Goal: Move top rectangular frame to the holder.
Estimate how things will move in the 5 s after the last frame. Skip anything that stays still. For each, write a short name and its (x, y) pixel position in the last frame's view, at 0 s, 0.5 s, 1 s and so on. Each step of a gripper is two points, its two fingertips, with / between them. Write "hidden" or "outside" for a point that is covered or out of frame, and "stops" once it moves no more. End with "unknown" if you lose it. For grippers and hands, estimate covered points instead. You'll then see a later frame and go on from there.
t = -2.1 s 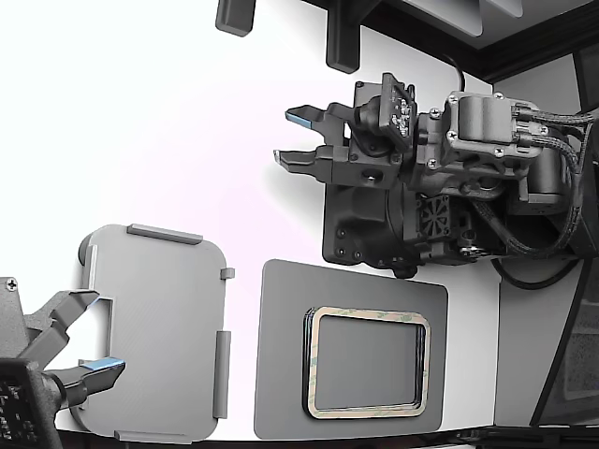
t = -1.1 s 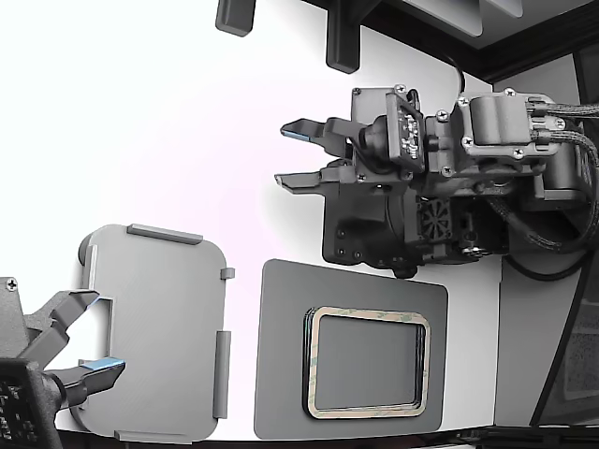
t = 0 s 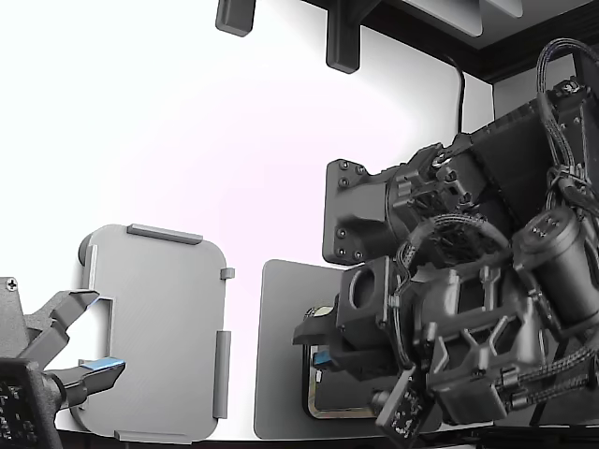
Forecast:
tan-taped rectangular frame: (370, 363) (370, 363) (370, 363) (370, 363) (370, 363) (370, 363) (370, 363) (370, 363) (371, 362) (368, 370) (363, 383)
right gripper: (293, 340)/(314, 362) (304, 365)/(323, 380) (314, 390)/(333, 398) (310, 392)/(328, 398) (304, 388)/(322, 394) (302, 383)/(319, 389) (303, 382)/(317, 386) (306, 382)/(313, 385) (307, 380)/(313, 383) (304, 374)/(310, 378) (298, 366)/(305, 371)

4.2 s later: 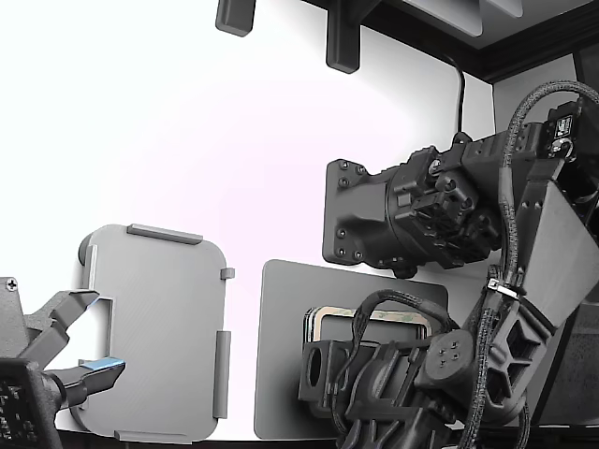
tan-taped rectangular frame: (372, 362) (366, 375) (361, 389) (356, 402) (294, 383) (232, 364) (170, 345) (167, 342) (163, 338) stops
right gripper: (307, 379)/(314, 382) (301, 371)/(308, 375) (296, 363)/(302, 369) (290, 355)/(297, 362) (246, 317)/(250, 324) (202, 279)/(204, 287) (157, 241)/(157, 249) (153, 238)/(153, 246) (148, 235)/(148, 243) (145, 233)/(145, 240) (143, 233)/(143, 240)

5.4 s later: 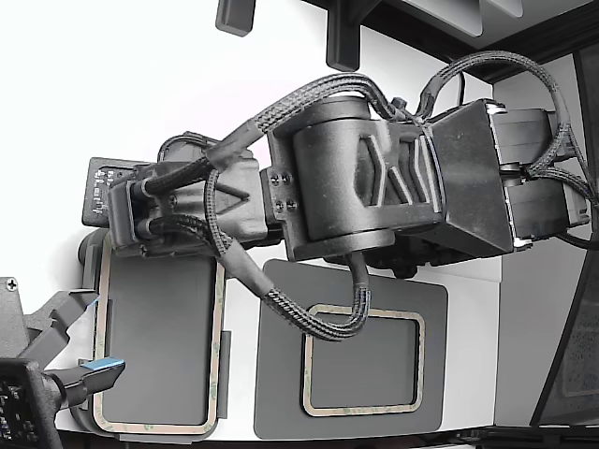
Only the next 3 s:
right gripper: (142, 233)/(142, 240) (142, 234)/(142, 241) (141, 232)/(141, 243) (139, 225)/(139, 243) (156, 191)/(160, 210) (210, 130)/(217, 146) (266, 92)/(255, 132)

